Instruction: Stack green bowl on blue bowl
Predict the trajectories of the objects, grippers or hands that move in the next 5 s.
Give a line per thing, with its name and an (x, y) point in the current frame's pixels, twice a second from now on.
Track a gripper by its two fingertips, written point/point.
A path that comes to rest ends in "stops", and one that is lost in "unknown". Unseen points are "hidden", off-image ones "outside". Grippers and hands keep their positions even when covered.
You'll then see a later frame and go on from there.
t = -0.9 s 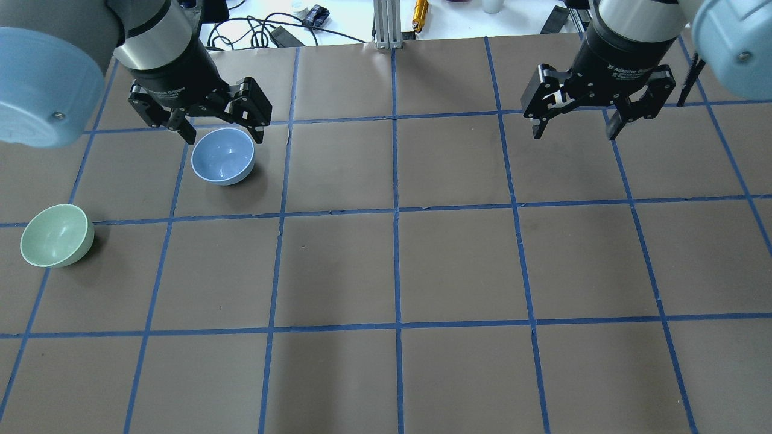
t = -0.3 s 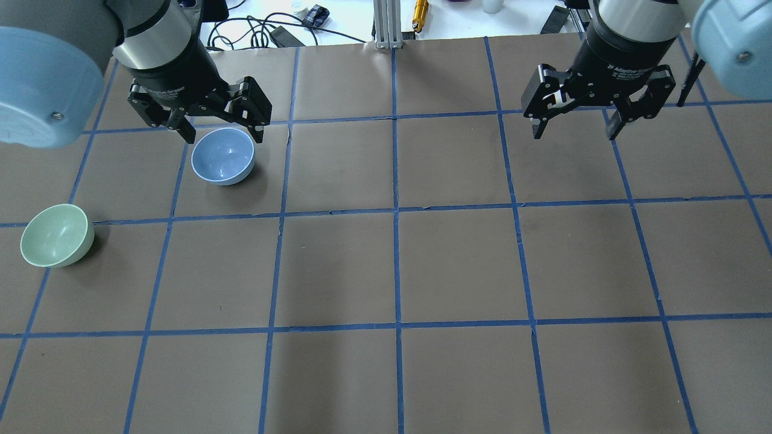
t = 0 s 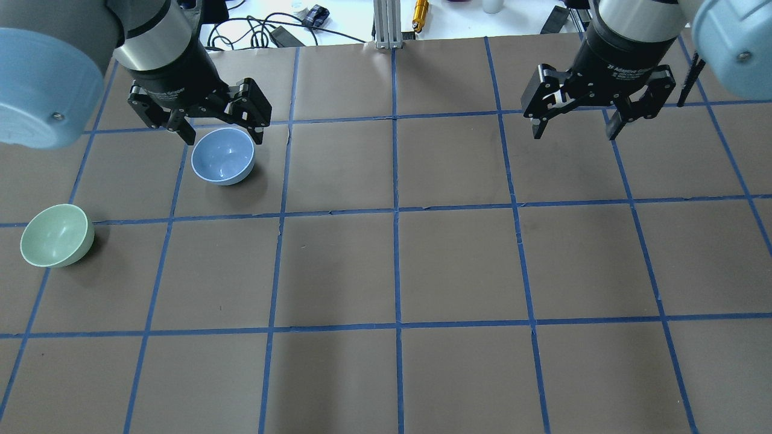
green bowl: (57, 236) (57, 236) (57, 236) (57, 236) (57, 236) (57, 236) (57, 236) (57, 236) (56, 228) (66, 208) (155, 158)
robot's left gripper: (197, 140)/(258, 139) (186, 139)/(248, 137) (100, 141)/(157, 139) (27, 175)/(78, 172) outside/(25, 194) outside/(24, 216) (6, 226)/(45, 225) (30, 232)/(46, 233) (35, 230)/(36, 230) (64, 188)/(66, 188) (140, 152)/(141, 152)

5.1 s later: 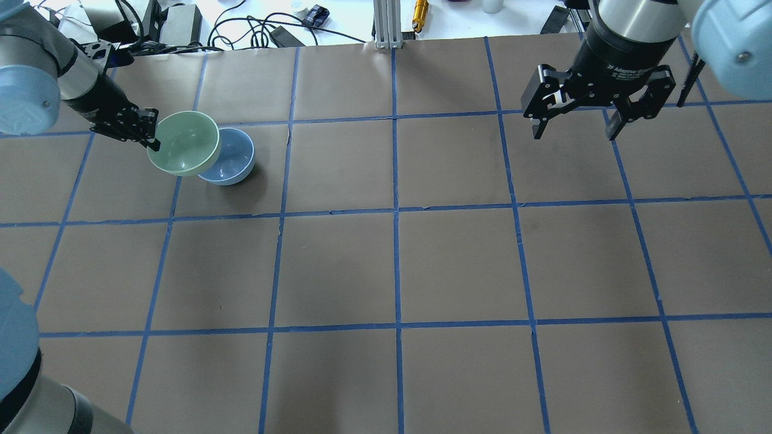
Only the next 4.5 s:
green bowl: (183, 143) (195, 139) (210, 135) (215, 141) (218, 150) stops
robot's left gripper: (154, 147)/(156, 147) (173, 139)/(175, 139) (183, 139)/(185, 139) (186, 146)/(188, 145) (176, 150)/(198, 147) (160, 130)/(202, 124) (169, 118)/(223, 110) (167, 125)/(229, 116) (166, 140)/(230, 133) (164, 143)/(228, 136)

